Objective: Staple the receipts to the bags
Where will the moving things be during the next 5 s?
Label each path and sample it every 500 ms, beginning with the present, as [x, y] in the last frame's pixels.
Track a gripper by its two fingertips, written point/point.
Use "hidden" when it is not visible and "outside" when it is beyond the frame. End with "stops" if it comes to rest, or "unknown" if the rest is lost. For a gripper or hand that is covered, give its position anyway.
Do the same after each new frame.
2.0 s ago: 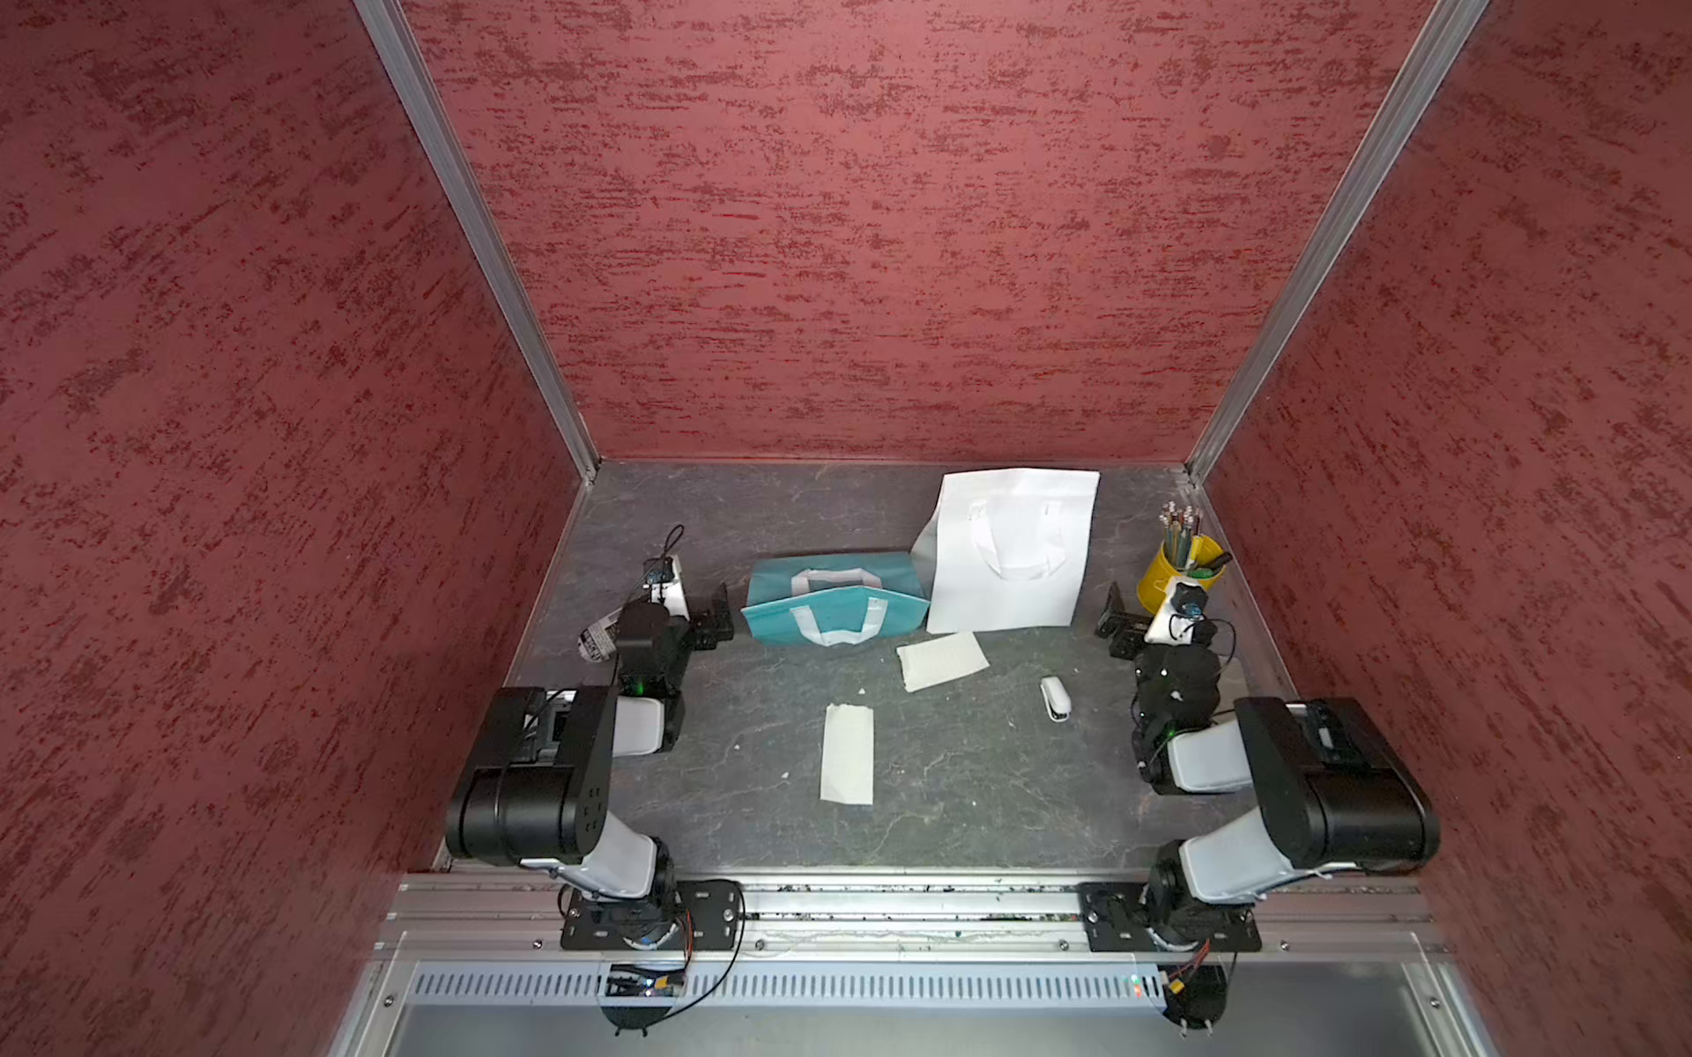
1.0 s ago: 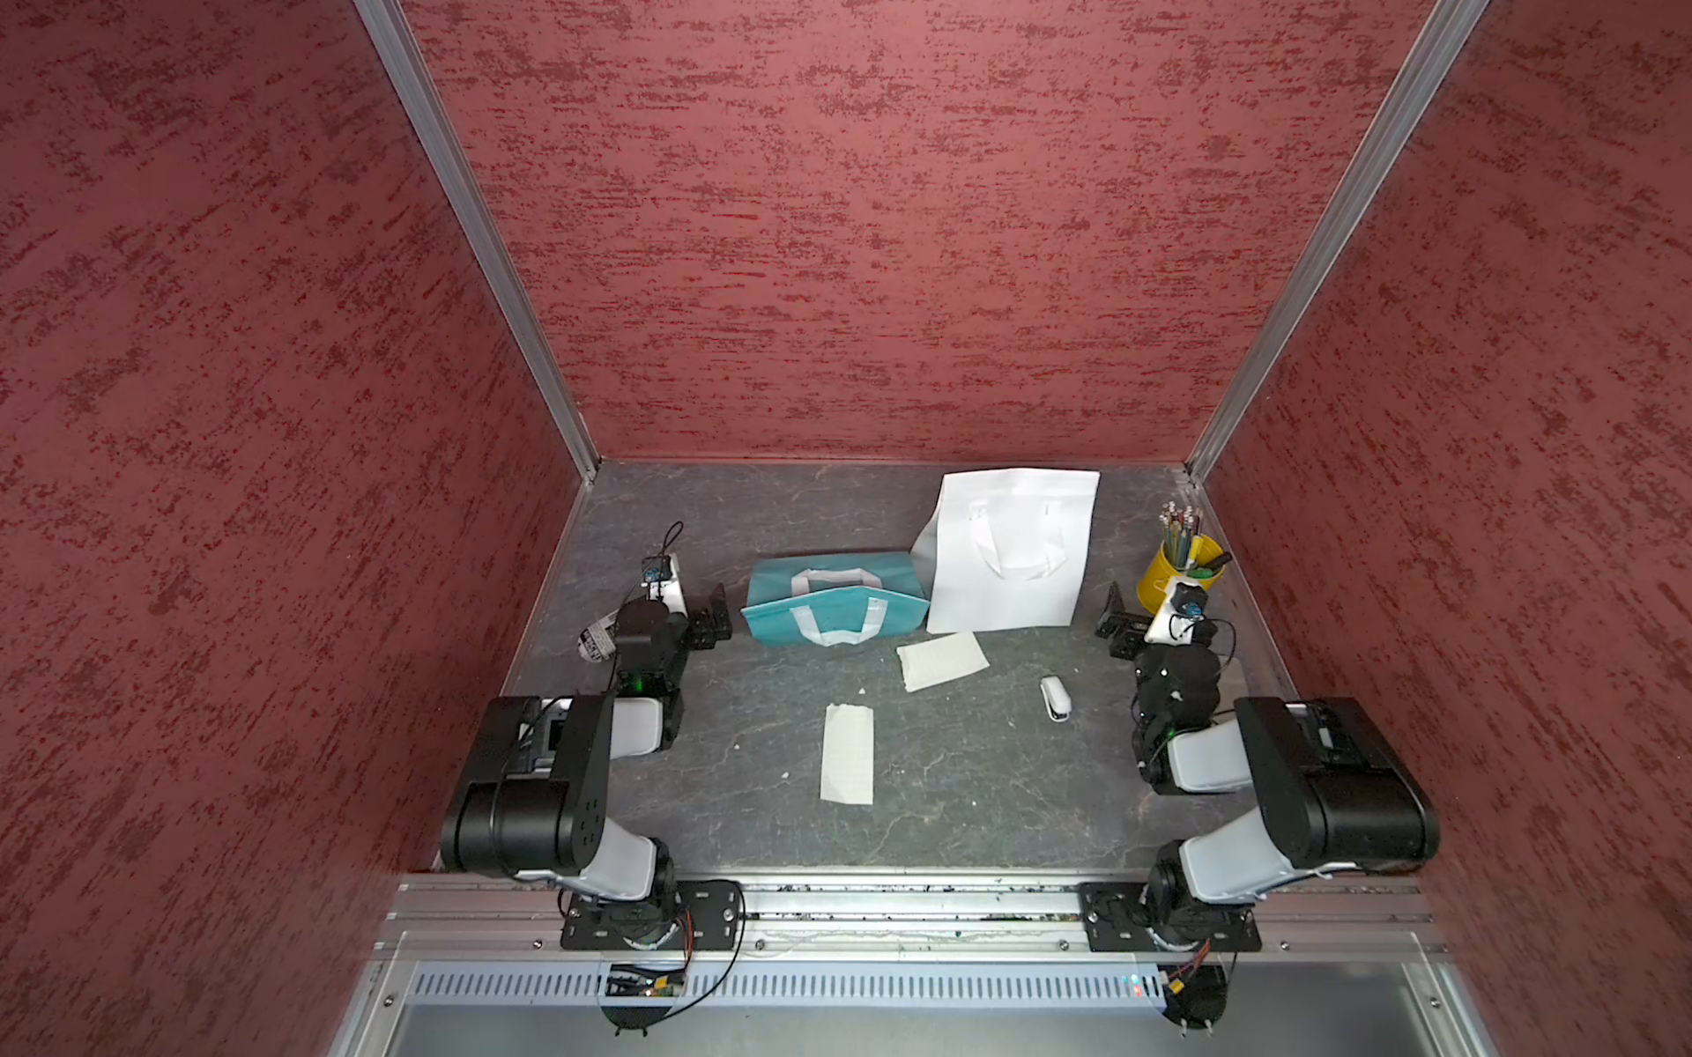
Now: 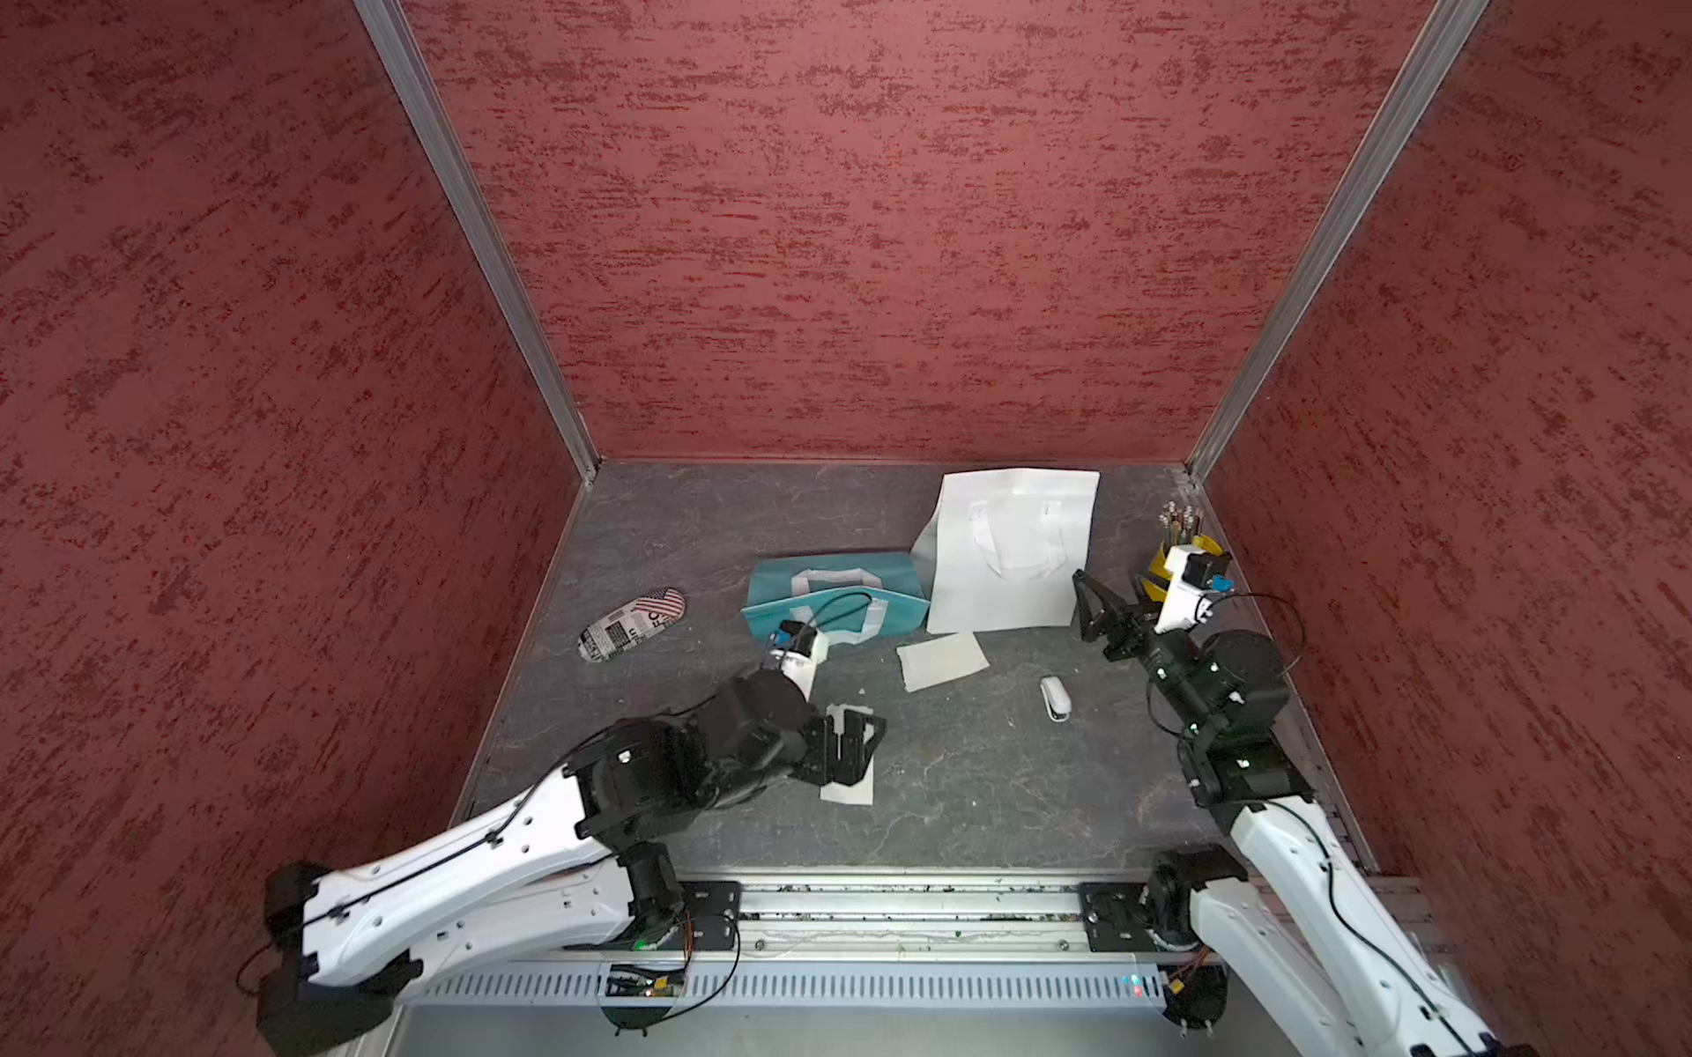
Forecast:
long white paper receipt: [846, 753] [846, 753] [846, 753] [863, 741] [887, 726] [916, 708] [951, 687] stops
robot's left gripper: [818, 711]/[883, 726] [802, 840]/[857, 823] [808, 818]/[833, 792] [844, 799]/[856, 788] [862, 752]/[863, 751] [911, 738]/[911, 738] [936, 727]/[937, 727] stops
robot's right gripper: [1073, 575]/[1123, 569] [1031, 622]/[1068, 620] [1017, 630]/[1052, 632] [1015, 633]/[1049, 634] [997, 648]/[1028, 646] [970, 685]/[991, 687] [960, 686]/[969, 693] [964, 675]/[961, 680] [960, 684]/[958, 695] [957, 675]/[951, 695] [959, 667]/[953, 676]

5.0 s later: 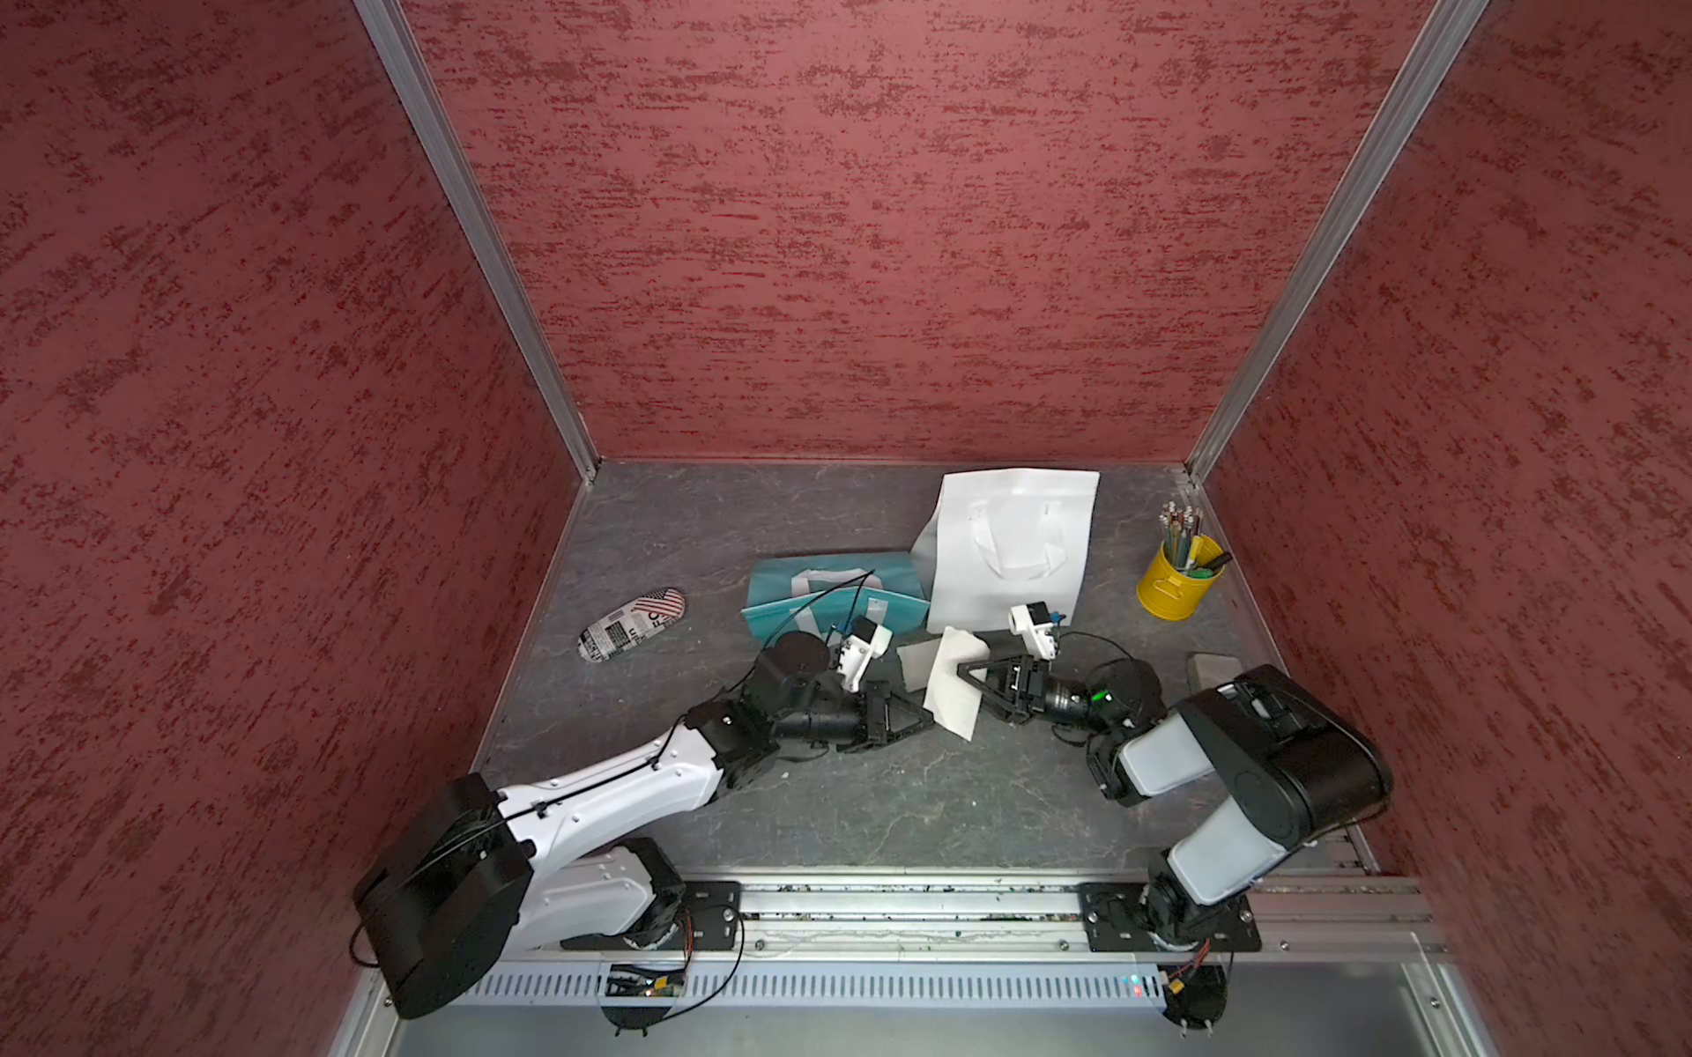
long white paper receipt: [957, 682] [962, 674] [970, 645] [948, 640] [924, 635] [907, 630] [901, 625] [896, 621] [896, 621] [899, 618] [894, 607]
robot's left gripper: [932, 720]/[932, 720] [928, 719]/[929, 719] [914, 703]/[954, 699] [843, 570]/[899, 607] [858, 573]/[887, 613] [860, 577]/[881, 614] [867, 579]/[882, 604] [874, 584]/[880, 594] stops
robot's right gripper: [959, 667]/[953, 676] [959, 660]/[958, 661] [960, 634]/[960, 634] [946, 642]/[946, 641] [913, 647]/[913, 647] [892, 622]/[893, 622] [886, 615]/[887, 614] [885, 614]/[885, 613] [885, 614]/[886, 613] [885, 612]/[888, 607] [923, 600]/[955, 567]

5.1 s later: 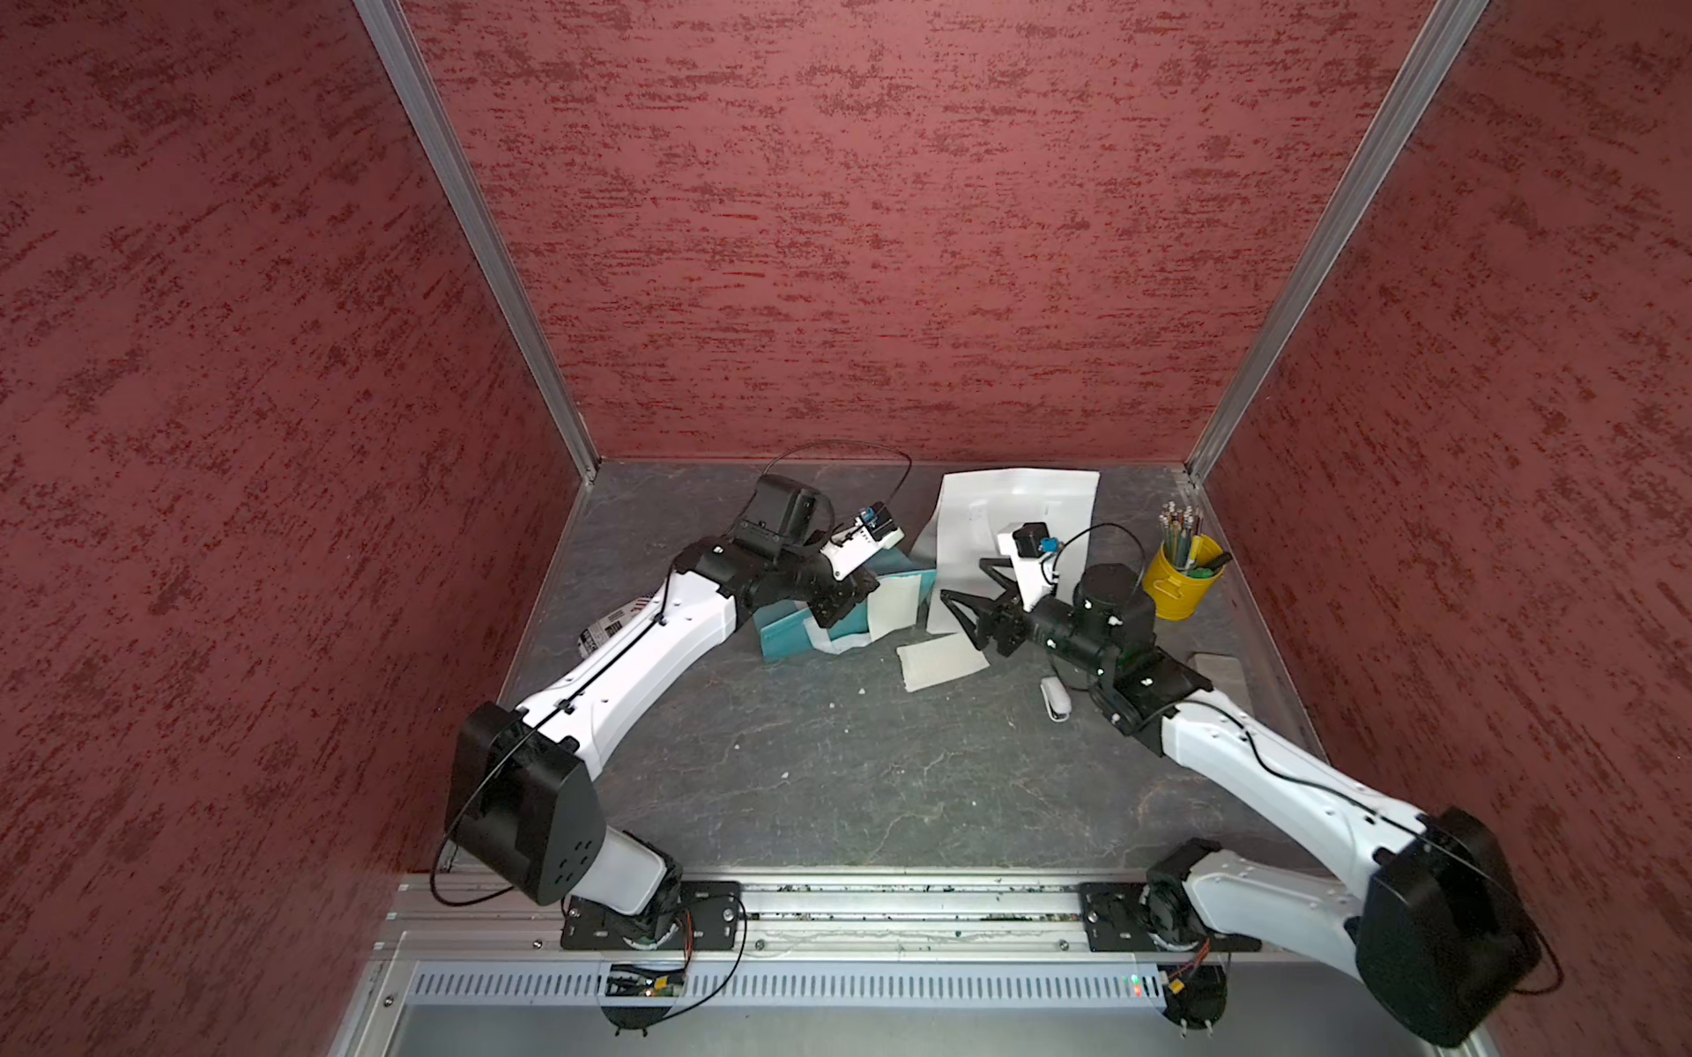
small white stapler: [1055, 698] [1055, 698] [1055, 698] [1057, 698] [1034, 662] [983, 573] [915, 544] [886, 555] stops
robot's right gripper: [943, 594]/[980, 565] [1009, 627]/[1059, 625] [1035, 697]/[1077, 698] [1037, 689]/[1063, 688] [1042, 687]/[1057, 687] [973, 555]/[987, 553] [910, 525]/[923, 522] [876, 542]/[890, 540] stops

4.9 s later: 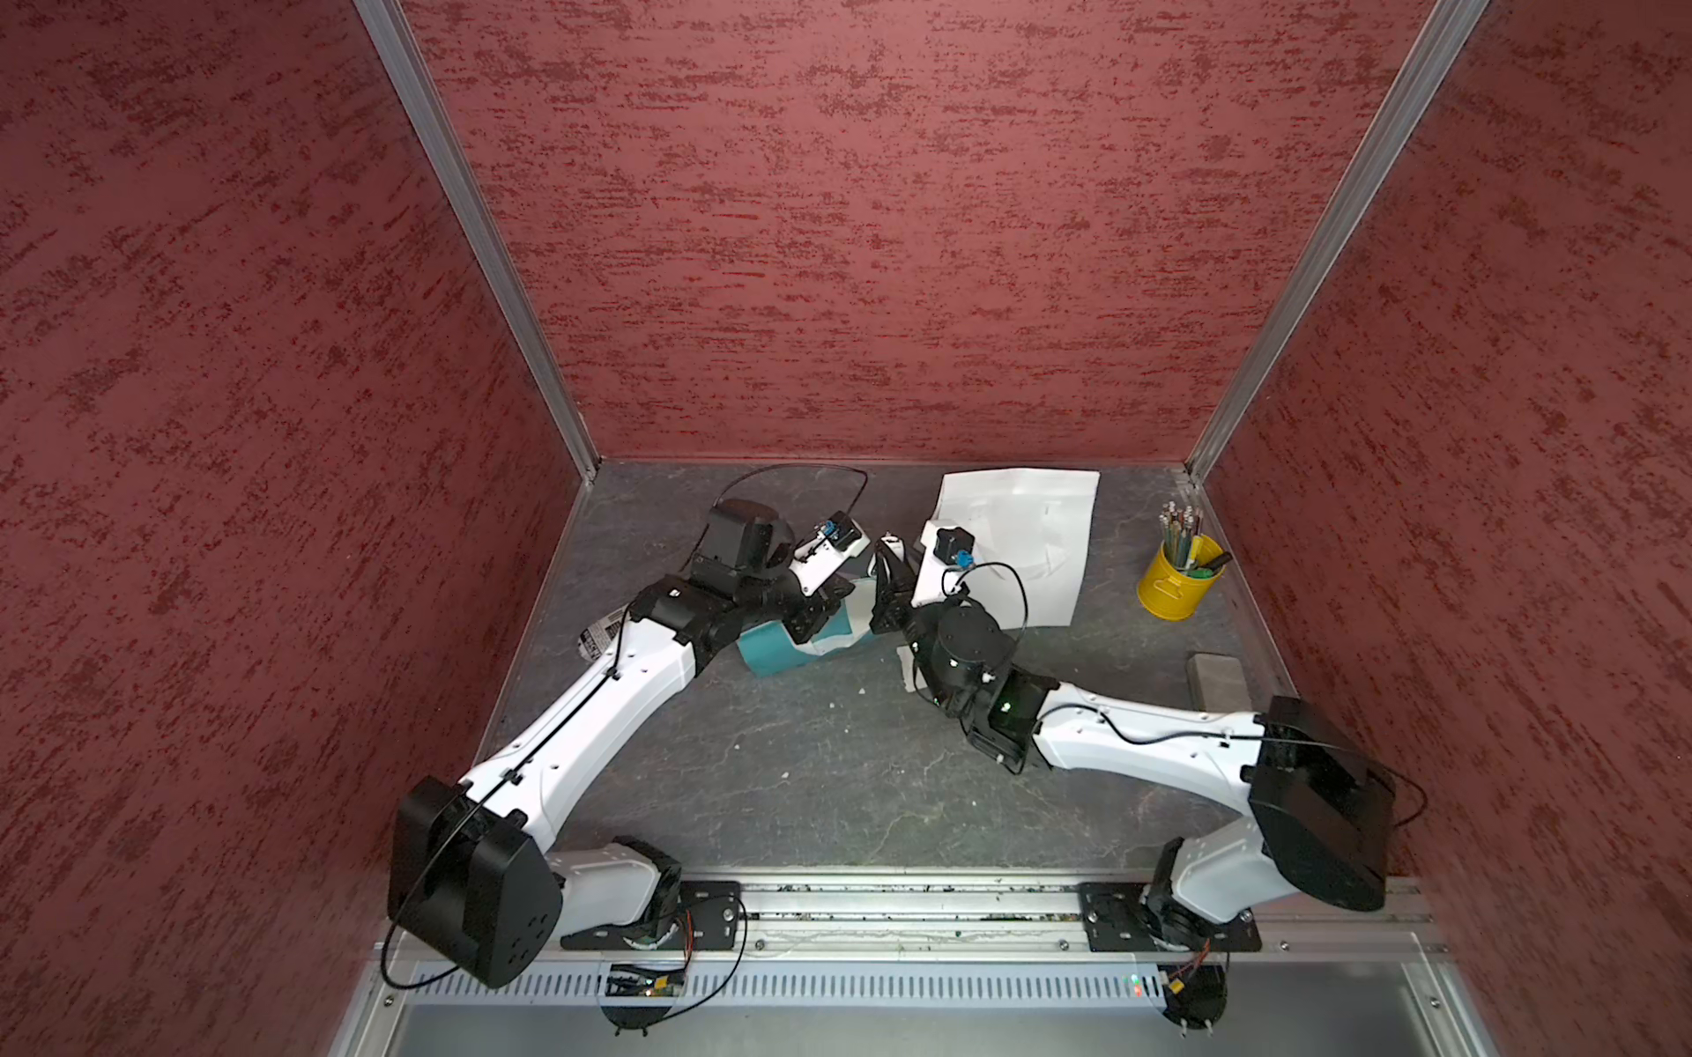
small white stapler: [891, 560] [888, 563] [884, 572] [880, 581] [880, 587] [878, 589] [886, 593] stops
robot's right gripper: [878, 546]/[894, 545] [874, 550]/[891, 548] [872, 554]/[888, 552] [862, 561]/[889, 556] [868, 555]/[918, 542] [930, 576]/[973, 521] [898, 625]/[904, 554] [893, 618]/[903, 554] [889, 608]/[900, 548] [887, 612]/[895, 565] [889, 609]/[892, 589]

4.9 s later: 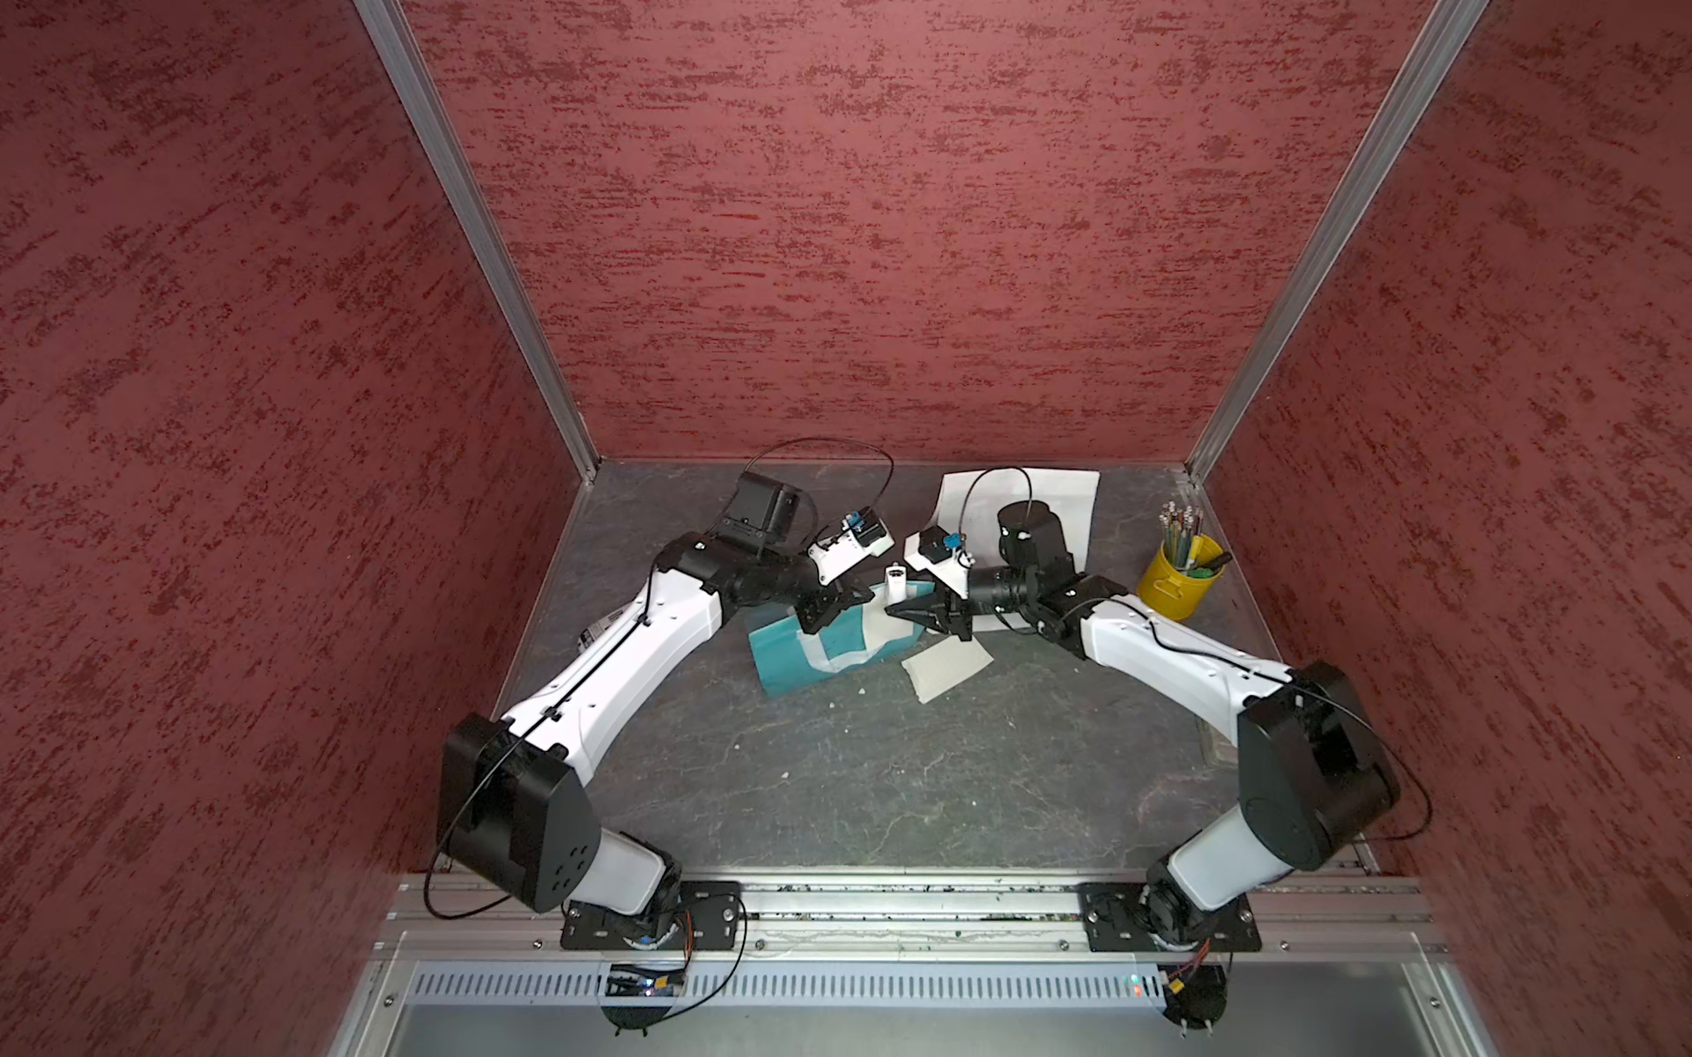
long white paper receipt: [888, 618] [893, 621] [894, 618] [892, 614] [891, 613] [891, 613] [891, 612] [885, 607] [845, 592] [822, 588] [826, 598]
teal bag with white handles: [841, 637] [843, 635] [843, 633] [843, 632] [843, 632] [843, 632] [843, 632] [837, 628] [800, 617] [777, 612] [775, 613]
small white stapler: [896, 587] [903, 594] [901, 591] [899, 588] [899, 585] [902, 582] [912, 577] [952, 567] [1022, 617] [1058, 691] [1060, 707]
robot's left gripper: [871, 597]/[872, 598] [873, 600]/[874, 601] [874, 594]/[874, 595] [873, 588]/[873, 589] [873, 589]/[873, 590] [873, 589]/[873, 590] [872, 589]/[873, 590] [867, 586]/[867, 587] [820, 567]/[821, 568] [787, 549]/[798, 562] [762, 476]/[813, 526]
robot's right gripper: [889, 608]/[891, 587] [894, 615]/[896, 595] [905, 612]/[919, 561] [904, 599]/[943, 557] [879, 575]/[915, 557] [879, 573]/[906, 563] [891, 566]/[905, 562] [949, 531]/[963, 530] [1013, 589]/[1027, 590] [1049, 685]/[1062, 688] [1036, 686]/[1072, 695]

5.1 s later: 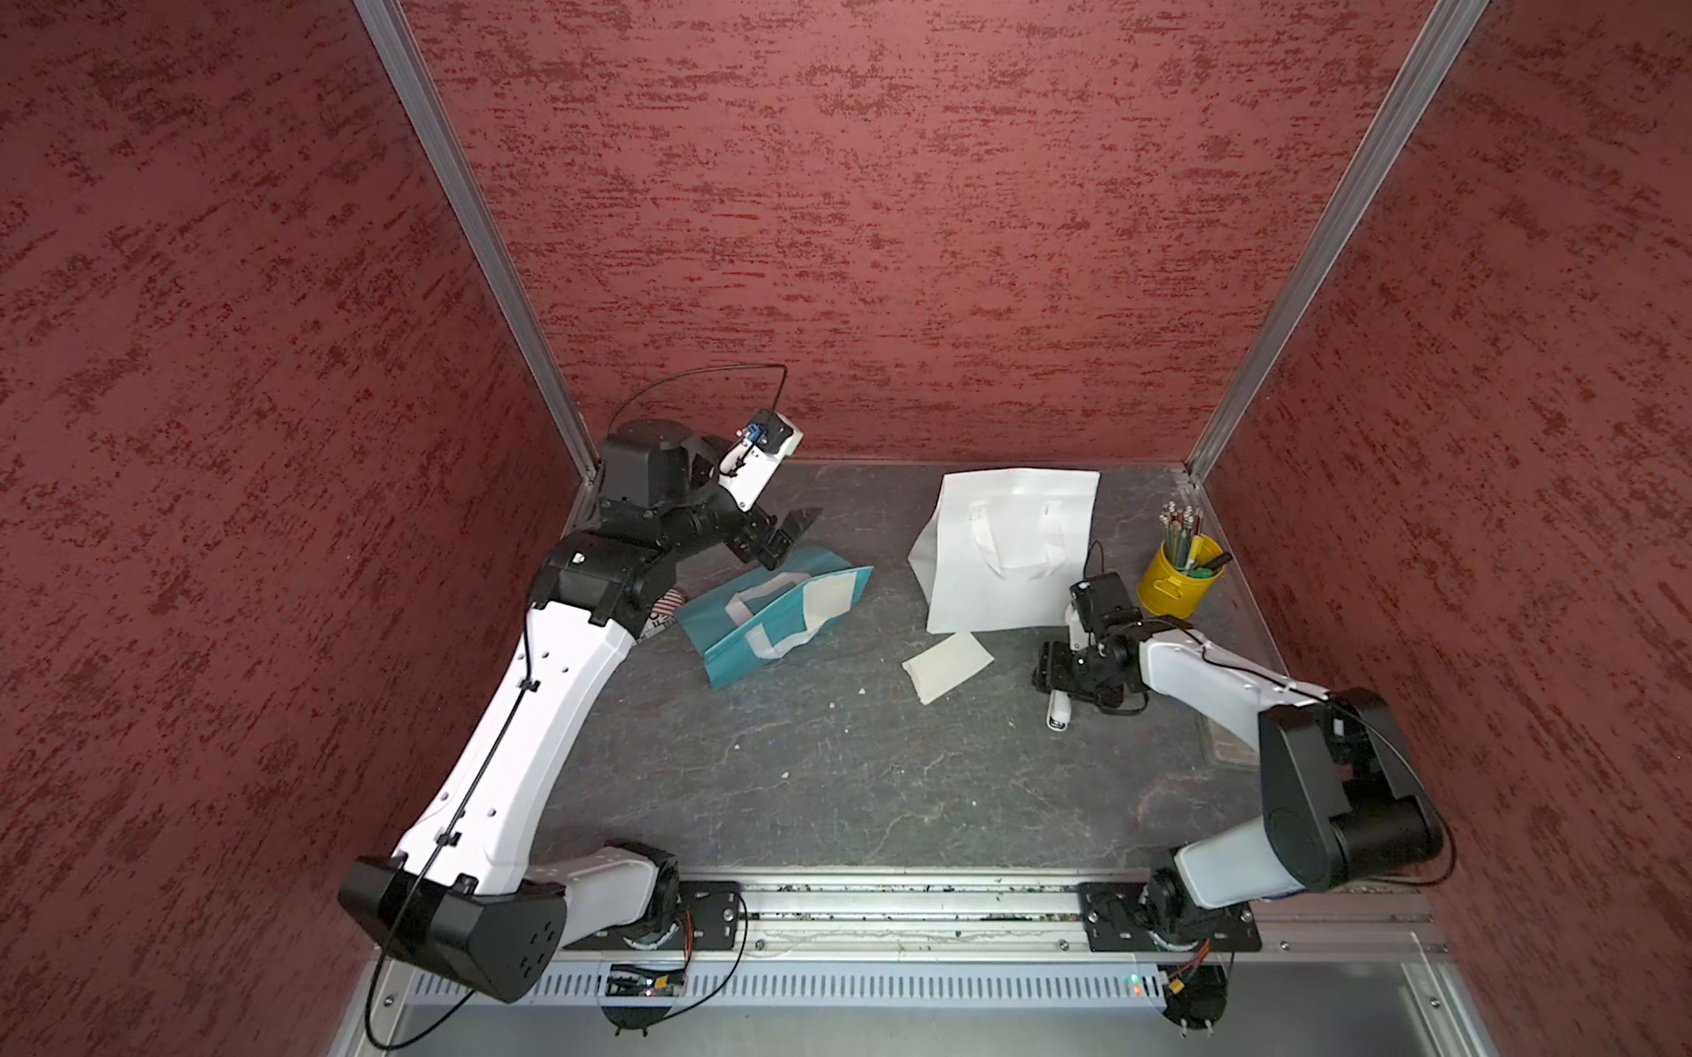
short white paper receipt: [947, 666] [947, 666] [947, 666] [948, 664] [952, 662] [958, 657] [963, 656] [976, 658] [978, 658] [982, 658] [997, 661]
robot's left gripper: [763, 458]/[818, 512] [904, 544]/[951, 603] [969, 671]/[1033, 695] [894, 707]/[933, 688] [914, 693]/[938, 676] [925, 676]/[927, 674] [940, 672]/[940, 672] [956, 662]/[956, 661] [932, 692]/[964, 673] [954, 670]/[963, 662] [980, 663]/[981, 662]
robot's right gripper: [1034, 680]/[1075, 690] [1033, 612]/[1092, 624] [1065, 594]/[1122, 616] [1061, 585]/[1114, 608] [1059, 589]/[1111, 612] [1053, 593]/[1104, 612] [1036, 615]/[1081, 628] [1018, 648]/[1047, 670] stops

